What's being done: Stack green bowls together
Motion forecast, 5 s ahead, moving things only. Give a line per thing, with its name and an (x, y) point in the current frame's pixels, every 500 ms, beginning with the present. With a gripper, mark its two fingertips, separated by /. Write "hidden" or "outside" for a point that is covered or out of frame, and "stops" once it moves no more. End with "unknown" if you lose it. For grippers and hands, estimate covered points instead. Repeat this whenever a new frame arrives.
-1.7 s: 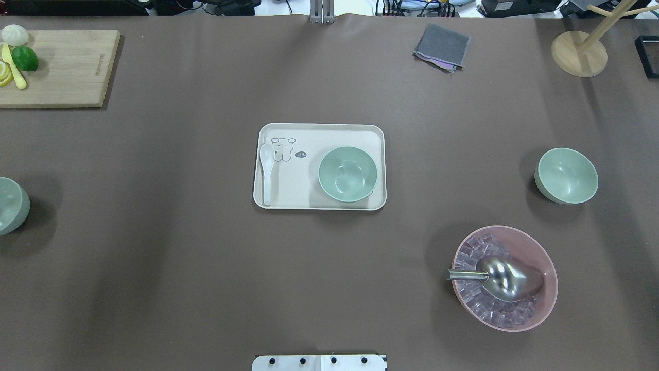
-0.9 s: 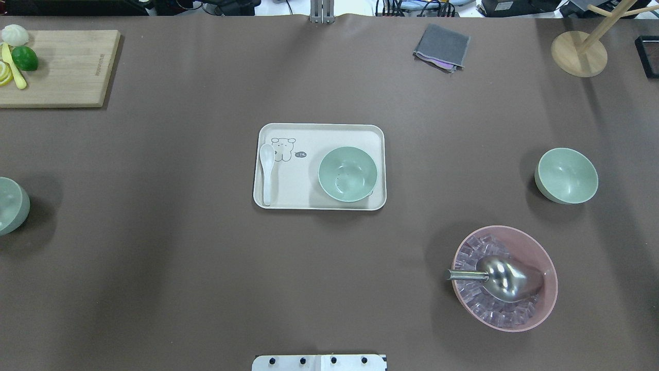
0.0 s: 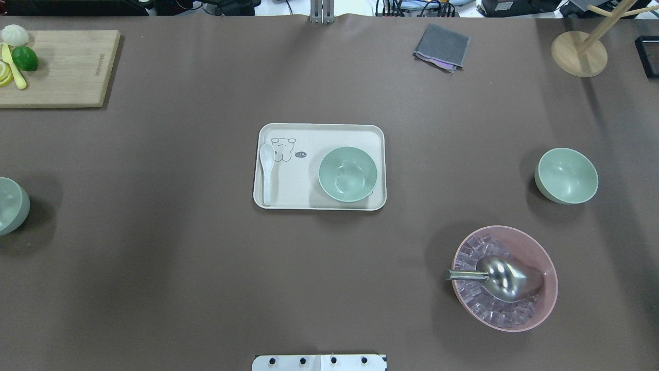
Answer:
green bowl: (2, 206) (2, 206) (2, 206) (2, 206) (2, 206) (2, 206) (2, 206) (7, 208) (25, 187) (117, 173) (213, 159)
robot's left gripper: outside outside outside outside outside outside outside outside outside (62, 171)/(64, 171) (173, 166)/(174, 165)
robot's right gripper: outside outside outside (657, 179)/outside stops

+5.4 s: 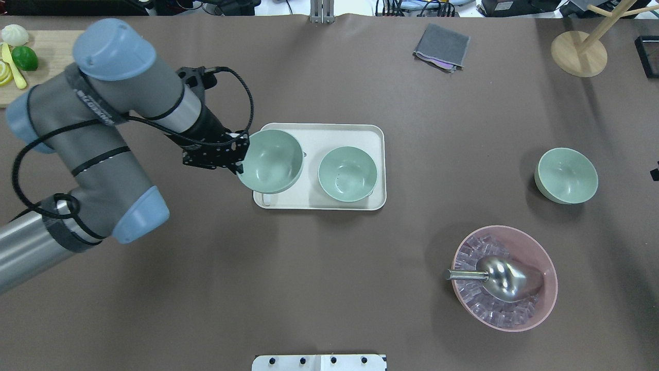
green bowl: (271, 161) (343, 159) (356, 164) (356, 172) stops
robot's left gripper: (246, 170)/(247, 169) (314, 168)/(316, 167) (325, 173)/(327, 172) (326, 180)/(328, 180) (324, 181)/(325, 181) (323, 180)/(325, 180) (323, 181)/(325, 181) (323, 182)/(325, 181) (323, 181)/(326, 180) (304, 173)/(338, 161) (219, 160)/(257, 148)

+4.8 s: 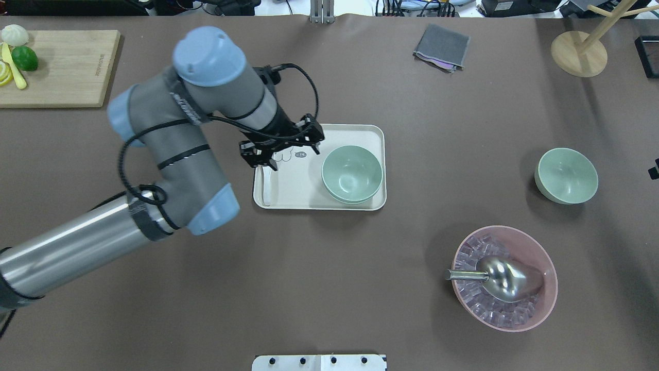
green bowl: (566, 176) (566, 176) (566, 176) (566, 176) (566, 176) (566, 176) (564, 175) (556, 170) (505, 130) (428, 131) (383, 150)
robot's left gripper: (260, 164)/(298, 149) (127, 159)/(165, 156) (23, 159)/(59, 164) (13, 161)/(48, 167) (13, 162)/(48, 167) (13, 162)/(48, 168) (12, 162)/(48, 168) (4, 156)/(39, 161) outside outside outside
robot's right gripper: (653, 175)/outside (633, 174)/outside (596, 168)/(633, 168) (580, 173)/(613, 173) (581, 175)/(603, 175) (587, 177)/(598, 177) (590, 176)/(592, 176) (572, 159)/(573, 159) (524, 132)/(526, 132) (459, 138)/(460, 139) (405, 158)/(407, 159)

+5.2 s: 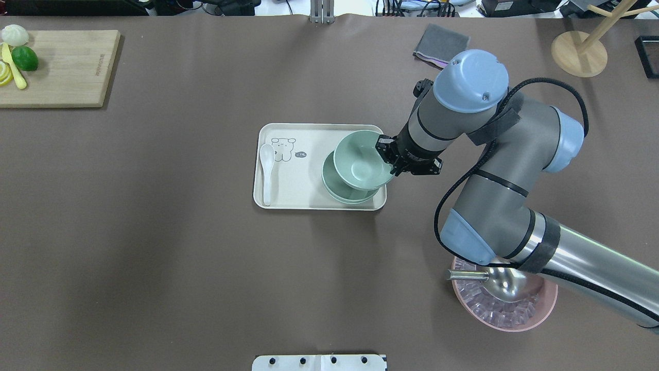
green bowl: (364, 160) (355, 169) stops
robot's right gripper: (395, 169)/(397, 170) (385, 179)/(387, 179) (381, 177)/(382, 177) (381, 179)/(382, 179) (381, 179)/(382, 180) (380, 179)/(382, 179) (379, 178)/(381, 179) (373, 175)/(387, 181) (367, 163)/(405, 175) (408, 148)/(446, 156) (479, 136)/(518, 136)

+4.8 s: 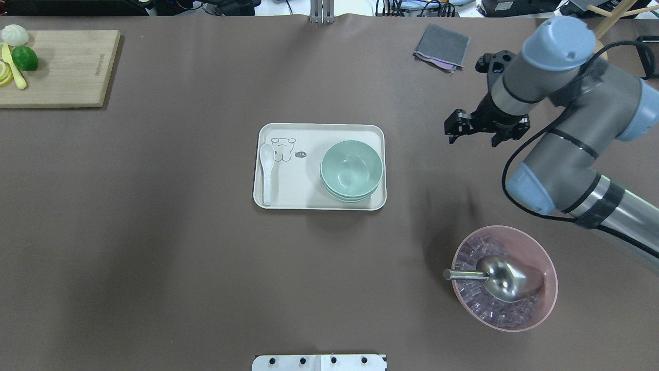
robot's right gripper: (452, 140)/(490, 143) (543, 131)/(581, 126) (643, 134)/outside outside outside stops

